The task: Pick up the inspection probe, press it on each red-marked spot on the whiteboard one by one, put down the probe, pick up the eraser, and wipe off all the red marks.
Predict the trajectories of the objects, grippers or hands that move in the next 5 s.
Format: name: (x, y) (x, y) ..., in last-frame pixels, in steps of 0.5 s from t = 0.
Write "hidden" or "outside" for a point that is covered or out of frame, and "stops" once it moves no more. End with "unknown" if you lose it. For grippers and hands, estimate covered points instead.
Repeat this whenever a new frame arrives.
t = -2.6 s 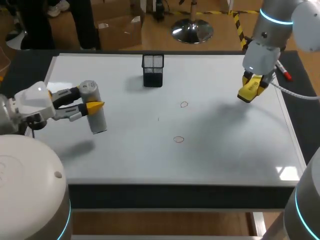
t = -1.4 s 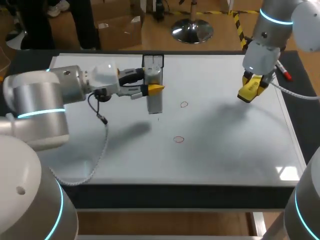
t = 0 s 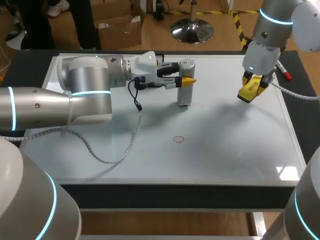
grey inspection probe: (186, 83) (185, 84) (183, 83) (184, 78) (185, 70) (186, 61) (185, 61) (186, 48) (188, 35) (188, 30) (188, 27)
robot's left gripper: (190, 72) (188, 74) (187, 73) (188, 69) (189, 58) (190, 50) (189, 50) (191, 37) (193, 21) (195, 15) (193, 13)

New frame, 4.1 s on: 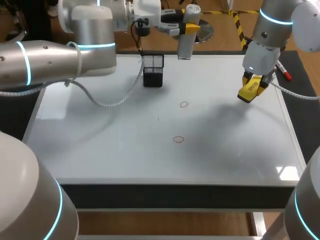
grey inspection probe: (189, 32) (188, 29) (188, 27) (188, 25) (188, 25) (188, 25) (188, 25) hidden hidden hidden hidden
yellow whiteboard eraser: (251, 88) (251, 88) (251, 88) (251, 88) (245, 89) (228, 90) (200, 93) (183, 97) (180, 100) (177, 102) (180, 104)
robot's left gripper: (194, 20) (194, 14) stops
robot's right gripper: (253, 89) (253, 89) (253, 89) (253, 89) (253, 89) (230, 90) (202, 93) (183, 97) (177, 101) (176, 102) (180, 104)

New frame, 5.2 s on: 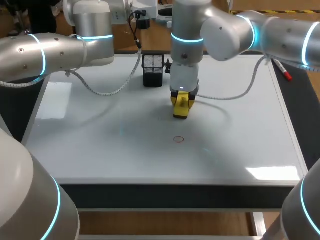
grey inspection probe: hidden hidden (188, 25) (188, 25) (188, 25) (188, 25) (188, 25) (188, 28) (184, 38) (183, 58) (182, 77)
yellow whiteboard eraser: (182, 105) (191, 105) (199, 104) (219, 100) (237, 97) (245, 98) (253, 99) stops
robot's left gripper: (192, 13) (192, 13) (192, 13) (192, 13) (192, 13) (192, 13) (192, 13) (192, 16) (189, 24) (189, 42) (188, 71)
robot's right gripper: (183, 104) (194, 106) (201, 103) (221, 97) (242, 97) (255, 99) stops

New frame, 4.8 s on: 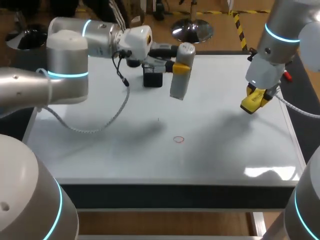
grey inspection probe: (182, 71) (182, 87) (182, 103) (182, 113) (182, 115) (182, 118) (181, 118) (181, 118) (171, 106) (154, 88) (139, 76)
robot's left gripper: (188, 60) (188, 85) (187, 94) (188, 102) (186, 105) (187, 107) (186, 108) (186, 109) (178, 97) (158, 78) (142, 66)

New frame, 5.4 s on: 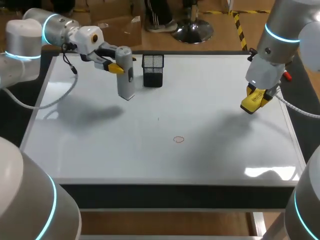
grey inspection probe: (125, 73) (117, 70) (113, 70) stops
yellow whiteboard eraser: (254, 99) (254, 99) (254, 99) (236, 109) (218, 119) (194, 130) (178, 134) (169, 138) (167, 140) (173, 140) (181, 140)
robot's left gripper: (128, 63) (119, 60) (114, 59) stops
robot's right gripper: (257, 99) (257, 100) (257, 99) (252, 101) (226, 115) (197, 128) (179, 133) (170, 137) (168, 139) (173, 138) (181, 138)

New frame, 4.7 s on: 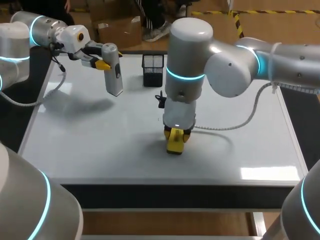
yellow whiteboard eraser: (176, 140) (184, 140) (192, 136) (195, 126) (192, 126) (186, 131) (178, 136) (177, 139) (181, 141) (191, 141) (198, 138)
robot's right gripper: (177, 138) (185, 138) (192, 137) (199, 122) (190, 128) (187, 129) (177, 135) (174, 138) (181, 140) (194, 141) (200, 137)

